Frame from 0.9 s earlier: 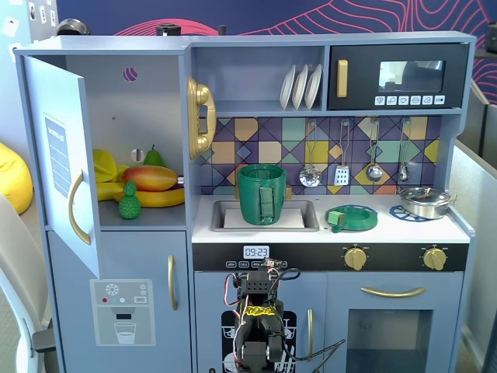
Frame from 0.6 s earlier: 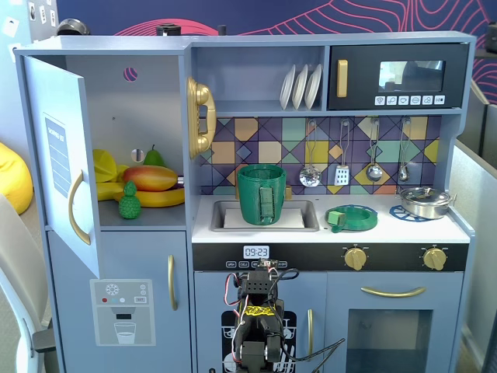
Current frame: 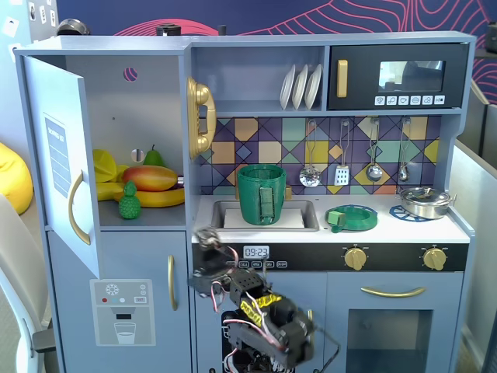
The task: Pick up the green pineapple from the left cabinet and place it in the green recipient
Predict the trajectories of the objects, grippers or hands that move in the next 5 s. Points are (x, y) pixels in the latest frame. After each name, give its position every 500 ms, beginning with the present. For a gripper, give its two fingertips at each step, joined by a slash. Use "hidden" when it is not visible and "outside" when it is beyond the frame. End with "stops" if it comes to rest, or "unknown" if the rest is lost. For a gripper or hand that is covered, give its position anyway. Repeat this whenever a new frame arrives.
green toy pineapple: (130, 201) (130, 201) (130, 201) (130, 201) (130, 201) (130, 200) (142, 193) (177, 180) (219, 164) hidden hidden
gripper: (201, 273)/(201, 273) (158, 213)/(143, 221) (149, 198)/(119, 208) (144, 193)/(114, 202) (136, 192)/(105, 201) (132, 190)/(122, 194) (139, 185)/(132, 189) (181, 173)/(173, 177) (235, 154)/(227, 156) (264, 138)/(257, 139) (271, 144)/(253, 145)

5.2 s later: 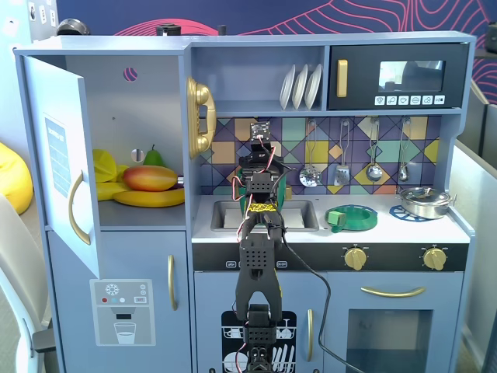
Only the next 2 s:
gripper: (270, 144)/(249, 146) (268, 156)/(245, 158) (267, 219)/(244, 220) (268, 298)/(247, 296) (267, 340)/(258, 339)

